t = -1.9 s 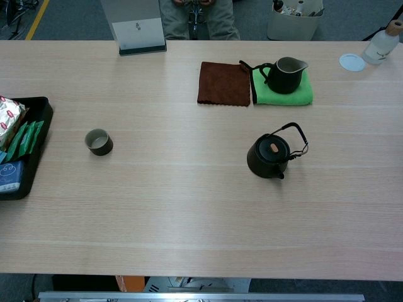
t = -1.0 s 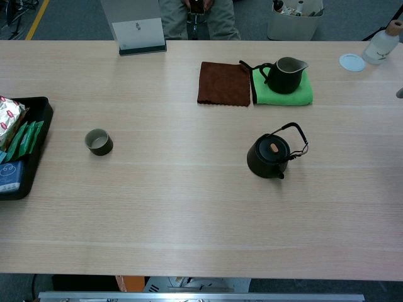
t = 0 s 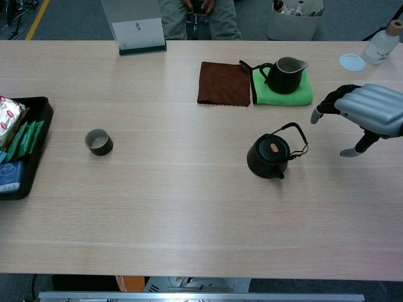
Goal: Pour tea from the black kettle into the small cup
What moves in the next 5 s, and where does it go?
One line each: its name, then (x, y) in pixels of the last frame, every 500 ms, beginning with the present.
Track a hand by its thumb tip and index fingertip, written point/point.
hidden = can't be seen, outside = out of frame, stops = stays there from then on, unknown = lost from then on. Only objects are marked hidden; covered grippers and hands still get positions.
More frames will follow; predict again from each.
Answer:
black kettle: (271, 154) (271, 154) (267, 159) (260, 165) (249, 168) (244, 169) (244, 169) (244, 169) (244, 169) (244, 171) (246, 173)
right robot hand: (341, 154)/(313, 122) (332, 163)/(304, 133) (333, 173)/(303, 144) (332, 191)/(299, 162) (322, 205)/(286, 178) (314, 214)/(276, 188) (309, 193)/(272, 164) (292, 198)/(256, 171) (287, 206)/(251, 181) (292, 210)/(261, 186) (293, 214)/(270, 195)

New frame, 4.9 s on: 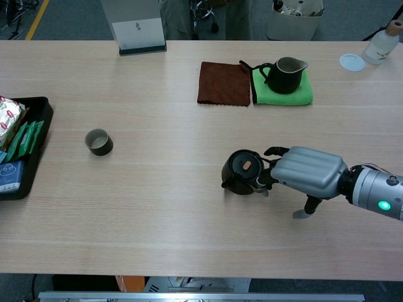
black kettle: (245, 172) (250, 176) (263, 174) (279, 171) (290, 161) (298, 144) (301, 137) (304, 130) (314, 120) (330, 111) (339, 107)
left robot hand: outside outside outside outside outside outside outside outside outside (37, 142)/(57, 104) (66, 143)/(85, 111)
right robot hand: (294, 215)/(266, 195) (288, 210)/(283, 195) (286, 197)/(296, 181) (293, 184)/(308, 164) (295, 170)/(322, 146) (292, 152)/(332, 127) (292, 132)/(334, 120) (295, 121)/(337, 115) (303, 116)/(346, 108) (318, 107)/(364, 99) (327, 102)/(377, 93)

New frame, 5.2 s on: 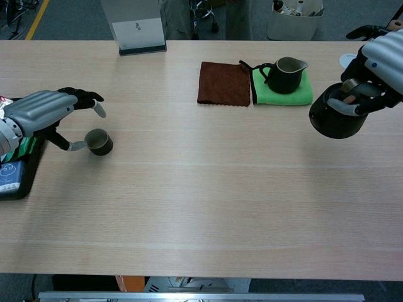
black kettle: (340, 106) (343, 106) (345, 107) (347, 108) (350, 109) (351, 108) (350, 105) (352, 100) (356, 100) (360, 101) (363, 101)
small dark cup: (99, 142) (99, 142) (99, 142) (99, 142) (99, 143) (105, 142) (139, 144) (172, 151) (184, 155) (191, 158) (194, 160)
left robot hand: (85, 143)/(104, 116) (92, 148)/(109, 123) (92, 152)/(108, 127) (93, 155)/(108, 130) (97, 155)/(110, 133) (102, 154)/(117, 133) (134, 157)/(151, 135) (167, 164)/(184, 143) (179, 167)/(196, 146) (187, 170)/(204, 150) (190, 173)/(206, 153)
right robot hand: (329, 101)/(379, 93) (332, 100)/(383, 91) (335, 100)/(387, 92) (337, 102)/(390, 93) (339, 103)/(391, 93) (340, 103)/(394, 93) (341, 99)/(395, 89) (342, 94)/(399, 82) (345, 94)/(401, 82) (349, 94)/(402, 82) (352, 94)/(402, 82)

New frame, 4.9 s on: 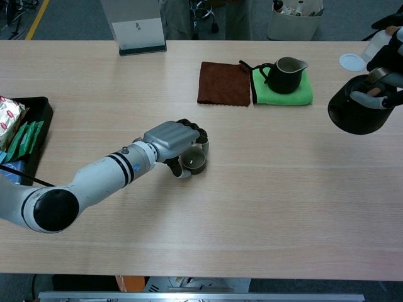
black kettle: (363, 101) (365, 100) (352, 103) (322, 104) (285, 111) (259, 119) (237, 125) (227, 124) (222, 121) (224, 118) (225, 118)
left robot hand: (190, 173)/(205, 154) (191, 172)/(208, 150) (166, 147)/(184, 117) (87, 117)/(102, 81) (50, 116)/(64, 77) (43, 115)/(56, 72) (37, 117)/(50, 72) (35, 119)/(47, 74) stops
right robot hand: (351, 94)/(402, 82) (353, 94)/(402, 82) (341, 99)/(395, 87) (306, 104)/(352, 93) (268, 113)/(305, 101) (240, 122)/(270, 111) (217, 131)/(240, 120) (207, 133)/(224, 123) (202, 133)/(217, 123) (203, 130)/(218, 120) (206, 131)/(219, 121)

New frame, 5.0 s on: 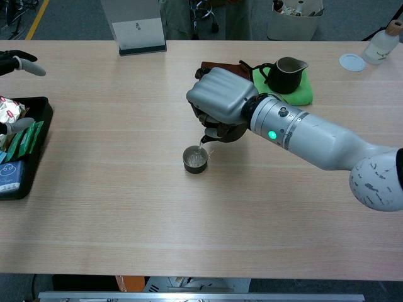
black kettle: (225, 118) (224, 125) (226, 124) (259, 117) (290, 123) (294, 134) (292, 140) (290, 143) (288, 145) stops
left robot hand: (33, 120)/(44, 74) (34, 121)/(46, 76) (38, 122)/(50, 77) (42, 124)/(56, 79) (43, 128)/(57, 84) (44, 131)/(58, 88) (45, 132)/(59, 90) stops
right robot hand: (206, 131)/(219, 121) (205, 135)/(221, 126) (208, 130)/(230, 121) (243, 118)/(271, 108) (277, 122)/(307, 114) (282, 131)/(311, 123) (281, 138)/(309, 130) (281, 143)/(308, 134) (282, 150)/(309, 134) (280, 154)/(307, 136) (278, 154)/(299, 139)

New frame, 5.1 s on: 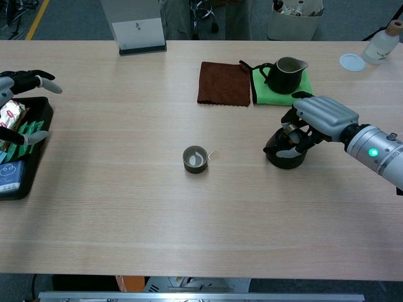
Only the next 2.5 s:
left robot hand: (48, 133)/(61, 92) (46, 131)/(60, 90) (37, 123)/(49, 79) (7, 115)/(9, 64) outside outside
right robot hand: (278, 154)/(298, 140) (278, 150)/(288, 131) (302, 130)/(290, 94) outside outside outside

